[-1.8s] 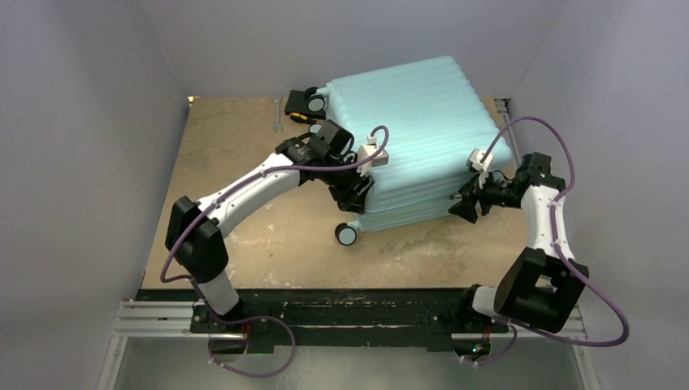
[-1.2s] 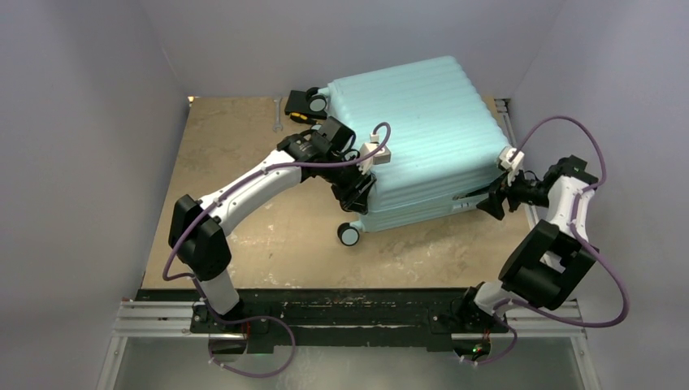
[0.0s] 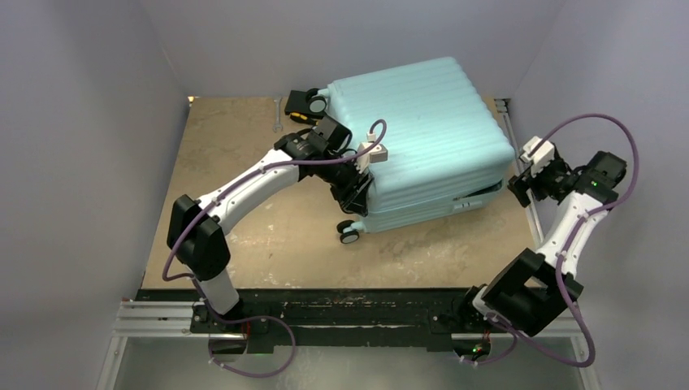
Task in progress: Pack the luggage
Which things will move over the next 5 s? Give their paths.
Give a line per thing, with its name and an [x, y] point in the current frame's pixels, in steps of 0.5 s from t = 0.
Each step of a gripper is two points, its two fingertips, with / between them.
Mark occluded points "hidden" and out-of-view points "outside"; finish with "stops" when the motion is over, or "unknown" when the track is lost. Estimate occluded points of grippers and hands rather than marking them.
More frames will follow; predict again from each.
robot's left gripper: [362, 202]/[367, 212] [350, 199]/[354, 209] stops
robot's right gripper: [508, 185]/[531, 164] [500, 204]/[521, 175] [476, 211]/[494, 181] [471, 209]/[488, 179] [477, 201]/[491, 173] [450, 225]/[456, 205] [442, 205]/[444, 193] [447, 207]/[448, 198] stops

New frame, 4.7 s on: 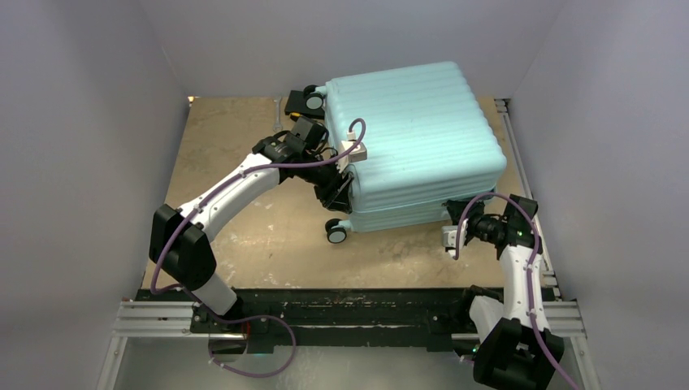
robot's right gripper: [446, 206]/[447, 202] [446, 204]/[446, 204] [444, 208]/[444, 208] [446, 208]/[446, 201] [444, 203]/[445, 201] [445, 200]/[445, 200] [446, 200]/[447, 196] [444, 204]/[444, 201] [444, 201]/[444, 199] [456, 182]/[456, 180] [456, 185]/[459, 176]

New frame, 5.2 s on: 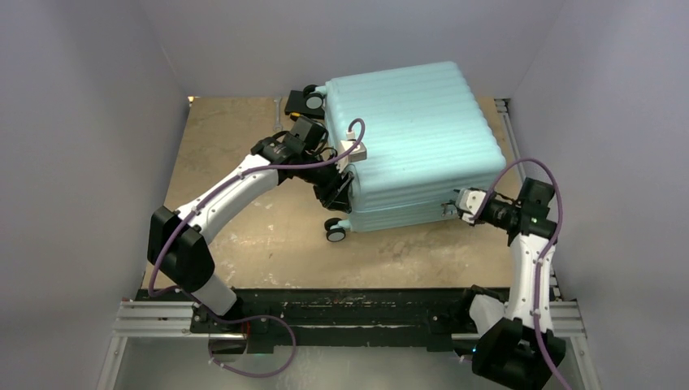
robot's left gripper: [347, 197]/[351, 208] [347, 197]/[351, 208] [347, 197]/[351, 208] [347, 197]/[351, 208] [348, 190]/[353, 201] [349, 189]/[354, 200] [352, 189]/[357, 199] [352, 189]/[357, 200] [350, 191]/[356, 202] [349, 188]/[354, 200] [345, 183]/[351, 195]
robot's right gripper: [450, 199]/[453, 190] [446, 206]/[448, 201] [453, 211]/[456, 203] [454, 210]/[460, 196] [445, 225]/[449, 214] [441, 216]/[445, 204] [442, 203]/[447, 198] [443, 198]/[445, 196] [441, 198]/[442, 197] [446, 195]/[446, 195] [450, 194]/[450, 194]

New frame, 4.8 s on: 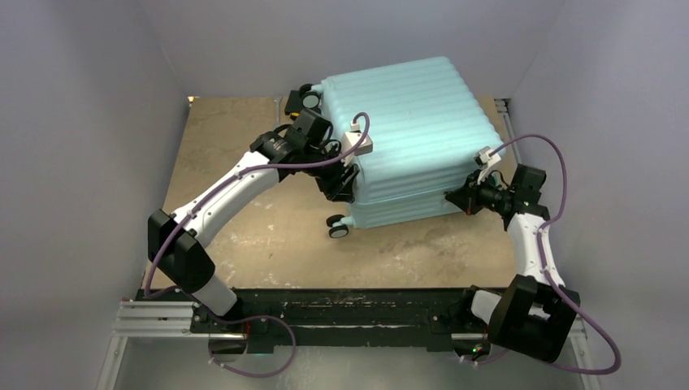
robot's left gripper: [347, 185]/[353, 197] [336, 180]/[343, 193] [321, 165]/[326, 174] [331, 163]/[344, 194] [345, 178]/[354, 211] [342, 183]/[351, 215] [343, 195]/[348, 211] [341, 194]/[346, 210] [329, 194]/[334, 209] [315, 199]/[319, 215] [289, 208]/[290, 210]
robot's right gripper: [449, 194]/[449, 194] [455, 195]/[455, 195] [489, 178]/[489, 178] [463, 198]/[475, 187] [445, 207]/[459, 192] [452, 200]/[455, 197] [457, 200]/[457, 200] [463, 203]/[463, 202] [489, 201]/[489, 201] [487, 201]/[487, 201] [500, 198]/[500, 198]

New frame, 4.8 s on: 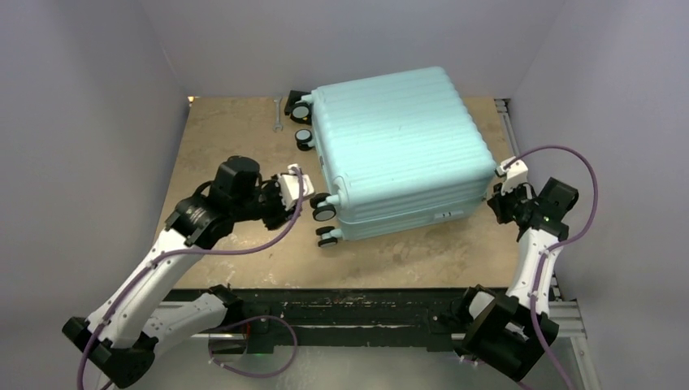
light blue hard-shell suitcase: [397, 154] [405, 161] stops
robot's left gripper: [296, 201]/[300, 212] [285, 191]/[294, 213] [264, 118]/[289, 157] [248, 110]/[277, 148] [244, 110]/[274, 147] [242, 110]/[272, 148] [245, 111]/[274, 149] [281, 143]/[300, 180] [331, 163]/[342, 199] [343, 187]/[353, 220] [354, 187]/[362, 221]
robot's right gripper: [492, 200]/[492, 200] [507, 196]/[507, 196] [505, 198]/[505, 198] [502, 199]/[503, 199] [500, 200]/[500, 200] [500, 198]/[500, 198] [497, 199]/[497, 199] [496, 200]/[496, 200] [494, 201]/[494, 201] [494, 201]/[494, 201] [509, 196]/[509, 196]

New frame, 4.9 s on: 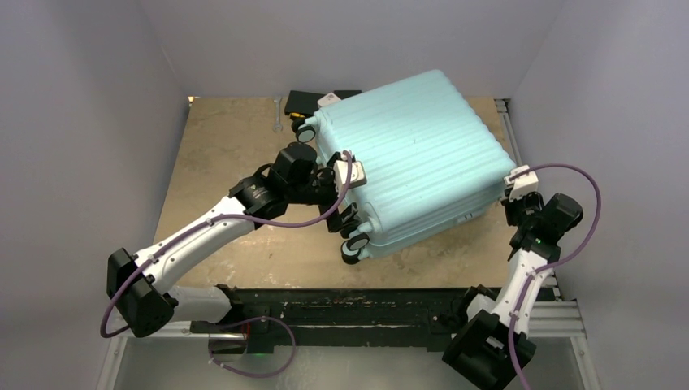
light blue hard-shell suitcase: [408, 164] [408, 164] [408, 164] [408, 164] [408, 164] [408, 164] [408, 164] [403, 167] [401, 171] [393, 170] [383, 168]
robot's left gripper: [353, 186]/[362, 221] [356, 192]/[364, 226] [357, 211]/[361, 246] [357, 212]/[364, 246] [360, 222]/[364, 246] [359, 221]/[363, 245] [359, 221]/[363, 245] [346, 222]/[349, 247] [320, 244]/[320, 246] [325, 192]/[330, 209] [382, 160]/[392, 198]
robot's right gripper: [508, 196]/[508, 196] [509, 198]/[509, 198] [507, 199]/[510, 198] [507, 200]/[511, 199] [498, 200]/[507, 196] [490, 206]/[501, 200] [495, 199]/[496, 199] [499, 199]/[499, 199] [500, 195]/[500, 195] [492, 189]/[492, 189] [476, 192]/[476, 192]

